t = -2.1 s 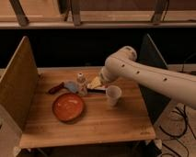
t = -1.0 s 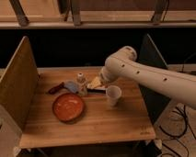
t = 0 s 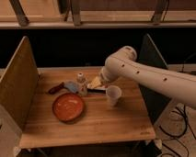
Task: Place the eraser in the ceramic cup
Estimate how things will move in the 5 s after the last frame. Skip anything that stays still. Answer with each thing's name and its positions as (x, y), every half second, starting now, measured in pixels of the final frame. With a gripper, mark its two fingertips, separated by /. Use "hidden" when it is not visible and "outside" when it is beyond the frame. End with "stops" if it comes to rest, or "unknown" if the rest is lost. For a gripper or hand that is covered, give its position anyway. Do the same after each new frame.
robot's right gripper: (91, 86)/(110, 77) (90, 88)/(106, 78) (95, 94)/(103, 78) (101, 93)/(104, 77) (104, 86)/(108, 67) (98, 84)/(101, 64) (100, 83)/(102, 64) (99, 88)/(100, 71) (100, 92)/(101, 77) stops

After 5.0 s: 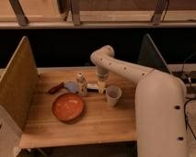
black and white eraser: (98, 88) (98, 88) (98, 88) (98, 88) (99, 86) (99, 82) (97, 73) (93, 64) (90, 59) (87, 57) (80, 55)
robot's right gripper: (100, 92)/(101, 77) (93, 95)/(93, 80) (94, 98)/(94, 85) (94, 94)/(94, 87) (94, 89)/(94, 88) (97, 80)/(97, 80) (94, 72)/(94, 71) (89, 63)/(89, 62) (86, 59)/(86, 58) (85, 58)/(85, 57) (76, 56)/(75, 55)

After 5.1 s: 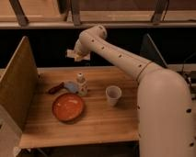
black and white eraser: (78, 55) (82, 55) (88, 58) (92, 61) (96, 62) (99, 63) (105, 63) (109, 72) (108, 80) (108, 82) (109, 83)
robot's right gripper: (74, 56)/(74, 54) (77, 54)/(77, 53) (84, 57)/(84, 56) (91, 62)/(91, 61) (94, 64)/(94, 63) (94, 64)/(95, 63) (102, 57)/(103, 56) (106, 69)/(107, 68) (104, 75)/(105, 74) (104, 78)/(104, 77) (105, 78)/(106, 77)

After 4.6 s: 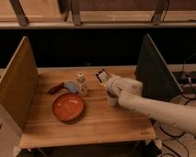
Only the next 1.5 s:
robot's right gripper: (104, 78)/(105, 77) (105, 78)/(106, 77) (101, 81)/(109, 73) (98, 85)/(113, 70)

